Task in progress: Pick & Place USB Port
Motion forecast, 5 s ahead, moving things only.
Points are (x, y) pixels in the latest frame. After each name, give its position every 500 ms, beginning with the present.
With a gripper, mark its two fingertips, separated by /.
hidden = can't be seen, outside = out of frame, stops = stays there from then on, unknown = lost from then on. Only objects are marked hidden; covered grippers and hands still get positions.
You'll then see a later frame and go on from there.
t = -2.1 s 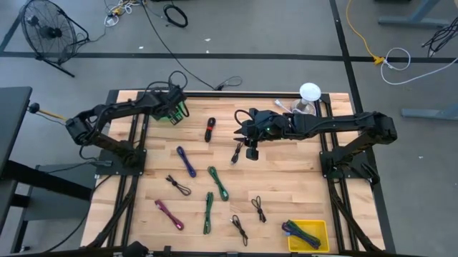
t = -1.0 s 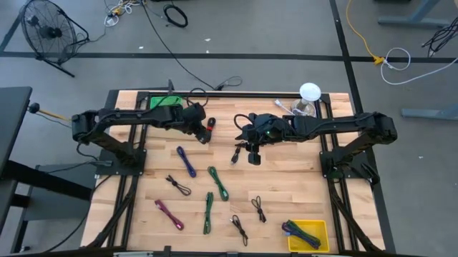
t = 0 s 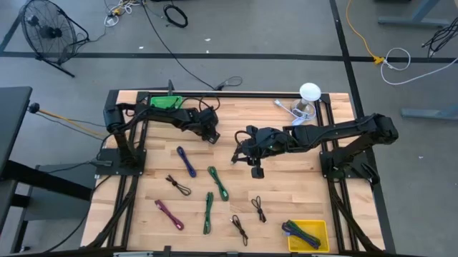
robot's left gripper: (207, 131)/(212, 135) (210, 128)/(211, 129) (189, 113)/(190, 114) (167, 105)/(169, 107) (163, 104)/(164, 105) (164, 105)/(165, 106) (163, 102)/(165, 105) (162, 101)/(167, 106) (176, 107)/(179, 111) (193, 117)/(196, 121) (206, 122)/(208, 127)
robot's right gripper: (235, 160)/(235, 154) (236, 160)/(235, 154) (237, 160)/(236, 154) (236, 160)/(236, 154) (236, 160)/(236, 154) (236, 160)/(236, 154) (236, 160)/(235, 154) (236, 160)/(235, 154) (236, 160)/(236, 154) (244, 142)/(245, 137) (245, 141)/(249, 131)

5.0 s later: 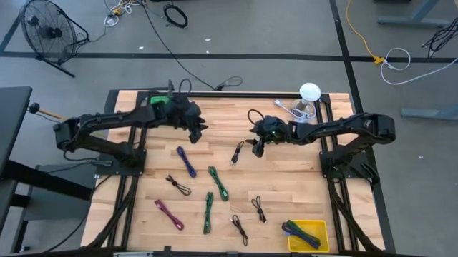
thin black USB cable: (237, 153) (237, 153) (234, 151) (232, 150) (229, 143) (226, 127) (223, 129) (223, 129) hidden hidden hidden
robot's left gripper: (206, 122)/(208, 127) (209, 127)/(211, 133) (209, 128)/(211, 134) (209, 128)/(211, 134) (214, 125)/(216, 130) (219, 122)/(220, 126) (221, 122)/(223, 126) (227, 128)/(227, 131) (226, 127)/(226, 128) (209, 118)/(210, 118) (174, 101)/(175, 102)
robot's right gripper: (245, 141)/(249, 131) (243, 143)/(247, 135) (240, 145)/(243, 139) (242, 144)/(242, 144) (235, 131)/(235, 131) (233, 112)/(233, 112) (231, 115)/(231, 115) (230, 116)/(230, 116) (231, 114)/(232, 111) (242, 117)/(247, 106) (246, 132)/(250, 122)

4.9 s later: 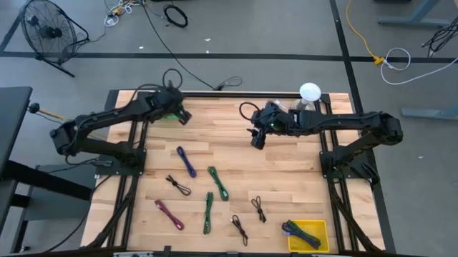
robot's left gripper: (181, 104)/(182, 104) (161, 98)/(162, 99) (161, 102)/(162, 102) (162, 102)/(162, 103) (160, 101)/(164, 104) (165, 99)/(169, 102) (181, 128)/(183, 132) (186, 160)/(186, 165) (179, 185)/(178, 191) (176, 183)/(175, 189) (177, 182)/(175, 190)
robot's right gripper: (247, 129)/(251, 119) (245, 137)/(249, 127) (242, 142)/(245, 132) (240, 143)/(243, 132) stops

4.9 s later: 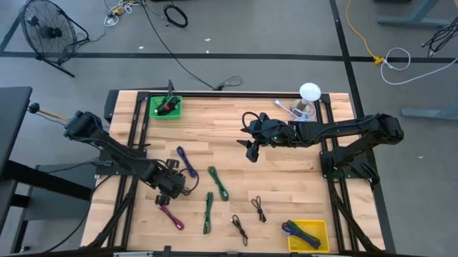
robot's left gripper: (177, 181)/(175, 189) (177, 185)/(176, 189) (181, 183)/(181, 184) (178, 154)/(178, 155) (165, 119)/(165, 120) (167, 113)/(168, 113) (165, 105)/(165, 106) (166, 107)/(167, 108) (169, 108)/(170, 109) (163, 100)/(168, 106) (169, 96)/(174, 102)

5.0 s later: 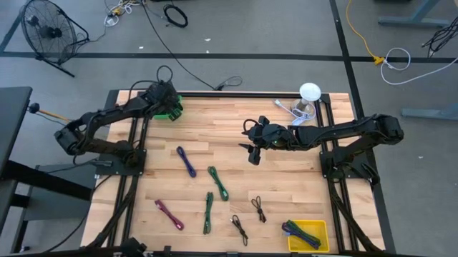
blue-purple USB cable: (187, 162) (187, 162) (187, 162) (187, 162) (190, 160) (197, 155) (208, 145) (222, 133) (230, 131) (232, 131) (241, 128)
robot's left gripper: (169, 96)/(174, 102) (193, 137)/(192, 144) (191, 159)/(187, 166) (189, 159)/(185, 166) (188, 163)/(185, 168) (191, 162)/(190, 163) (209, 143)/(209, 144) (222, 132)/(222, 133) (232, 134)/(232, 134) (232, 132)/(232, 134) (230, 130)/(230, 133)
robot's right gripper: (239, 144)/(242, 134) (239, 144)/(242, 134) (238, 144)/(242, 134) (238, 144)/(241, 134) (238, 144)/(241, 134) (238, 144)/(241, 134) (237, 143)/(240, 133) (229, 141)/(231, 130) (228, 138)/(230, 127) (230, 131)/(230, 130) (237, 127)/(238, 127)

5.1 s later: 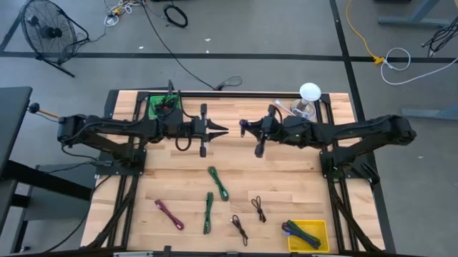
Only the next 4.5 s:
blue-purple USB cable: (243, 127) (274, 137) (284, 169) (295, 205) (302, 221) (304, 228) (301, 232) stops
robot's left gripper: (229, 129)/(229, 132) (225, 134)/(225, 137) (225, 139)/(225, 142) (225, 150)/(225, 152) (224, 157)/(224, 159) (224, 161)/(223, 163) stops
robot's right gripper: (242, 126)/(242, 125) (272, 135)/(272, 135) (283, 165)/(283, 165) (296, 204)/(296, 204) (302, 224)/(301, 223) (303, 230)/(303, 230) (306, 236)/(306, 236) (306, 233)/(306, 233) (305, 232)/(305, 230) (304, 232)/(304, 226)

